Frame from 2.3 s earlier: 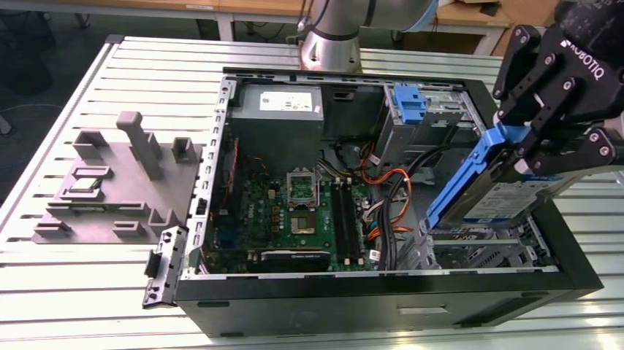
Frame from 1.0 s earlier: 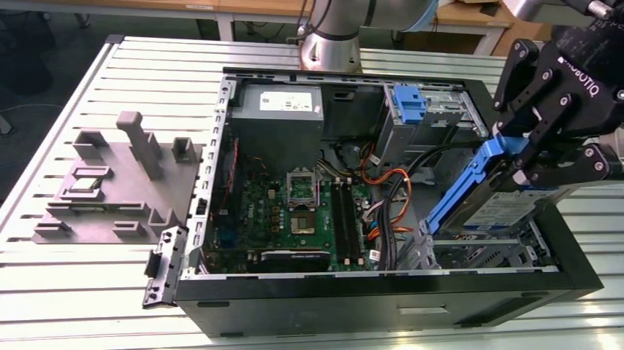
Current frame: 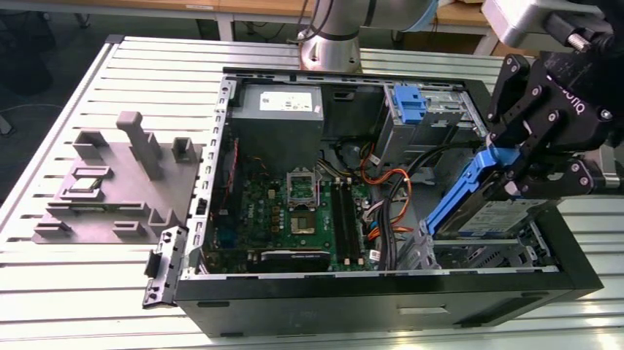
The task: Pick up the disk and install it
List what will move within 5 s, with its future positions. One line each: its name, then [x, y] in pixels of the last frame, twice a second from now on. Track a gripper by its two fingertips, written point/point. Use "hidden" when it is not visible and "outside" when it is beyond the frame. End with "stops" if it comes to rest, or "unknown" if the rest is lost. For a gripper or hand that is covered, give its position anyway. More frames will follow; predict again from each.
hard disk in blue caddy: [501, 195] [490, 208] [481, 218] [474, 226] [467, 233] [460, 241] [453, 249] stops
gripper: [485, 170]/[494, 194] [485, 170]/[494, 194] [484, 167]/[496, 197] [480, 168]/[495, 203] [478, 180]/[486, 203] [476, 193]/[479, 200] [474, 201]/[474, 201] [470, 206]/[470, 206] [468, 208]/[468, 209] stops

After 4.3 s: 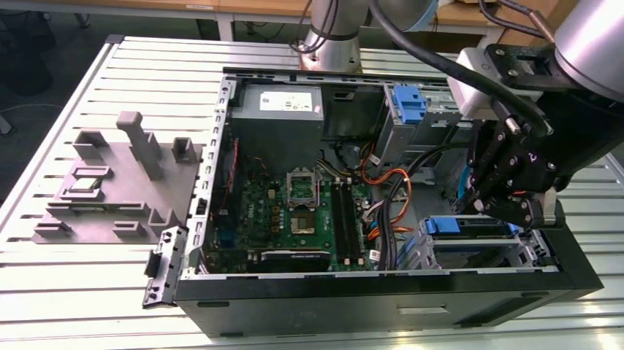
gripper: [468, 208]/[468, 209] [465, 205]/[465, 205] [463, 207]/[463, 208] [463, 208]/[463, 209] [463, 208]/[463, 209] [463, 208]/[463, 209] [464, 207]/[464, 207] [464, 207]/[464, 207] [464, 207]/[464, 207] [472, 206]/[472, 207] [482, 205]/[482, 205]

